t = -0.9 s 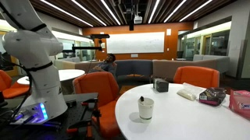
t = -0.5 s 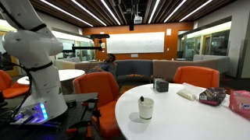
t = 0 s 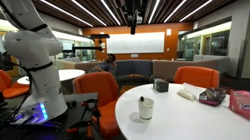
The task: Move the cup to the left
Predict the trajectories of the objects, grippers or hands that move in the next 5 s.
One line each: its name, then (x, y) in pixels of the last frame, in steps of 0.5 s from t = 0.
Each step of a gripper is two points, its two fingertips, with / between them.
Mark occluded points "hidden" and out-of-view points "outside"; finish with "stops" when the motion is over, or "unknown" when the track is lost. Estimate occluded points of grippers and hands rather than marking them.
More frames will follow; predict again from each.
white paper cup: (146, 110) (146, 110) (146, 110) (146, 110) (146, 110) (146, 110) (146, 110) (147, 109) (148, 106) (146, 97) (142, 92)
marker with black cap: (144, 107) (144, 107) (144, 107) (144, 107) (144, 107) (144, 107) (144, 107) (145, 106) (146, 103) (144, 96) (140, 91)
gripper: (131, 27)/(133, 34) (146, 58)/(148, 56) (148, 79)/(153, 76) (145, 94)/(153, 91) (147, 99)/(155, 96) (148, 102)/(156, 98) (149, 105)/(155, 102) (151, 106)/(152, 105) (152, 101)/(152, 101) (148, 92)/(148, 92) (143, 88)/(143, 88)

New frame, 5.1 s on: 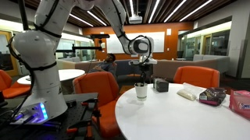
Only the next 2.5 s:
white paper cup: (141, 92) (143, 91) (147, 94) (148, 96) stops
marker with black cap: (140, 90) (142, 90) (146, 93) (147, 95) stops
gripper: (142, 88)/(142, 88) (142, 88)/(142, 88) (145, 90)/(145, 90) (146, 92)/(146, 92) (150, 91)/(146, 90) (146, 83)/(139, 82)

